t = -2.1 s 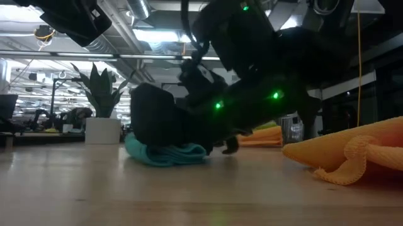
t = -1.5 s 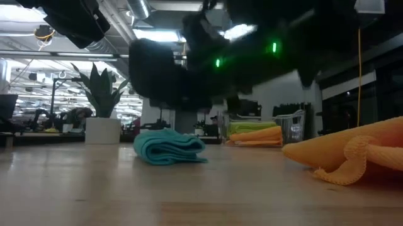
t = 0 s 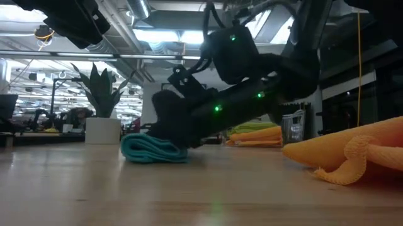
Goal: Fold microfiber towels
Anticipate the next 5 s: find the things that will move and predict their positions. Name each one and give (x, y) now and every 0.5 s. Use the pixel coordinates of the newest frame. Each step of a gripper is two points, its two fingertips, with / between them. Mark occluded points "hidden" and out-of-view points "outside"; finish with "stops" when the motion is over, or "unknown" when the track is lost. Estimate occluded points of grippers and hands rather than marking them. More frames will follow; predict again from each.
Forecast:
teal microfiber towel: (154, 148) (134, 150) (122, 151) (122, 151) (121, 150) (119, 150) (117, 149) (117, 147) (139, 134) (193, 103) (236, 99)
robot's left gripper: (99, 39)/(87, 27) (103, 40)/(93, 29) (103, 40)/(93, 29) (105, 45)/(96, 34) (104, 105)/(101, 100) (102, 150)/(100, 150) (111, 155)/(110, 154) (113, 154)/(111, 153) (119, 151)/(118, 149) (108, 112)/(106, 107) (109, 108)/(107, 103)
robot's right gripper: (136, 152)/(141, 152) (124, 122)/(133, 123) (153, 90)/(158, 89) (170, 105)/(171, 102) (157, 120)/(150, 107) (164, 167)/(148, 136) (149, 178)/(132, 144) (144, 178)/(130, 151) (138, 166)/(137, 163) (198, 97)/(197, 96) (240, 75)/(241, 74)

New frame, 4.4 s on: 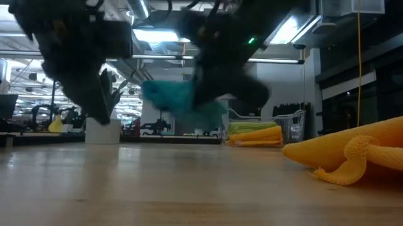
teal microfiber towel: (184, 104) (227, 100) (253, 105) (251, 123) (250, 121) (250, 122) (252, 125) stops
robot's left gripper: (107, 122)/(105, 118) (108, 108)/(106, 103) (113, 107)/(111, 103) (112, 108)/(110, 104) (111, 109)/(109, 105) (111, 109)/(109, 105) (114, 109)/(112, 105) (114, 109)/(112, 105) (114, 109)/(112, 105) (116, 108)/(113, 104) (119, 107)/(117, 103)
robot's right gripper: (182, 110)/(181, 109) (236, 68)/(236, 67) (251, 111)/(252, 111) (247, 127)/(250, 123) (243, 112)/(247, 107) (245, 110)/(255, 108) (247, 131)/(257, 129) (248, 124)/(258, 122) (259, 92)/(266, 90) (283, 62)/(283, 65) (334, 90)/(321, 93)

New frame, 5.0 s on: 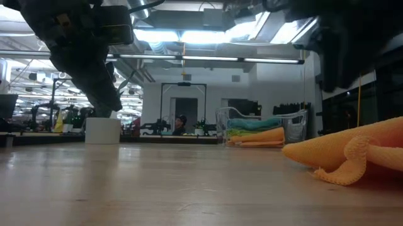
orange microfiber towel: (360, 151) (359, 153) (357, 156) (344, 144) (322, 122) (301, 100) (285, 109) (277, 113) (276, 113) (263, 99) (246, 82)
robot's left gripper: (119, 107)/(117, 103) (120, 107)/(119, 103) (121, 106)/(120, 102) (123, 105)/(122, 102) (139, 88)/(138, 82) (185, 11)/(183, 2) (183, 50)/(182, 36) (199, 102)/(201, 95) (205, 98)/(205, 97) (159, 58)/(159, 58) outside
robot's right gripper: (334, 90)/(321, 93) (342, 136)/(334, 137) (313, 173)/(307, 168) (290, 156)/(289, 155) (252, 84)/(252, 84) outside outside outside outside outside outside

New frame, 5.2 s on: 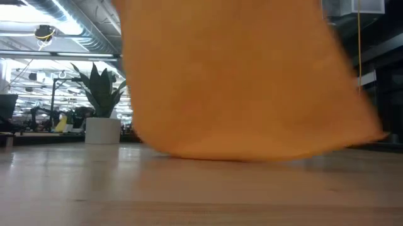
orange microfiber towel: (239, 75) (213, 66) (192, 63) (182, 70) (191, 93) (193, 124) (189, 127) (183, 133) (179, 144) (172, 152) (161, 154)
robot's left gripper: outside outside outside outside (106, 14)/(106, 14) (129, 59)/(129, 59) (106, 73)/(106, 73) (82, 85)/(80, 82) (101, 73)/(95, 58) (116, 80)/(112, 67) (111, 74)/(104, 61)
robot's right gripper: outside outside outside outside (236, 18)/(236, 18) (243, 73)/(243, 73) (262, 108)/(262, 108) (290, 134)/(287, 131) (327, 117)/(313, 111) (292, 111)/(293, 106) (165, 103)/(175, 106)

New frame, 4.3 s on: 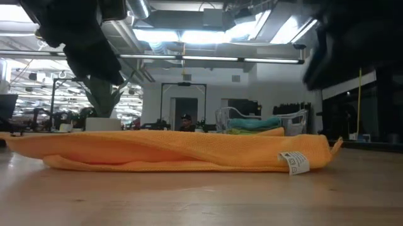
orange microfiber towel: (176, 151) (165, 153) (154, 155) (138, 158) (104, 166) (164, 144) (154, 150) (154, 150) (156, 162) (161, 170) (171, 169)
robot's left gripper: (120, 80)/(117, 69) (110, 74)/(103, 60) (110, 76)/(103, 63) (109, 77)/(102, 64) (84, 74)/(71, 55) (84, 74)/(71, 56) (94, 75)/(83, 59) (124, 104)/(121, 98) (136, 150)/(137, 154) (129, 135)/(130, 141) (111, 85)/(108, 78)
robot's right gripper: (303, 90)/(299, 83) (207, 88)/(215, 91) (163, 129)/(170, 130) (124, 187)/(124, 187) (122, 176)/(122, 176) (167, 103)/(166, 104) (167, 88)/(164, 92) (171, 81)/(165, 96) (136, 183)/(144, 180) (156, 199)/(158, 196) (209, 84)/(197, 94)

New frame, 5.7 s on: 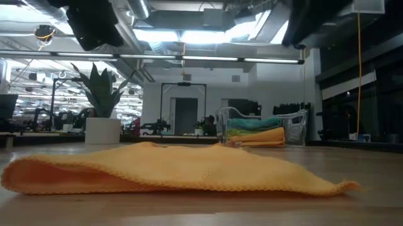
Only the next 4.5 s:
orange microfiber towel: (171, 169) (171, 169) (171, 169) (171, 169) (172, 169) (176, 166) (179, 165) stops
robot's left gripper: (120, 42)/(114, 24) (133, 68)/(133, 60) (123, 98)/(124, 95) (131, 119)/(133, 117) (127, 126)/(129, 125) (128, 126)/(130, 124) (128, 126)/(130, 124) (135, 127)/(139, 125) (143, 137)/(145, 134) (139, 141)/(141, 138)
robot's right gripper: (287, 47)/(280, 48) (247, 127)/(254, 130) (235, 144)/(242, 145) (230, 149)/(237, 150) (232, 149)/(233, 149) (209, 124)/(209, 124) (215, 137)/(215, 137) (216, 144)/(217, 144) stops

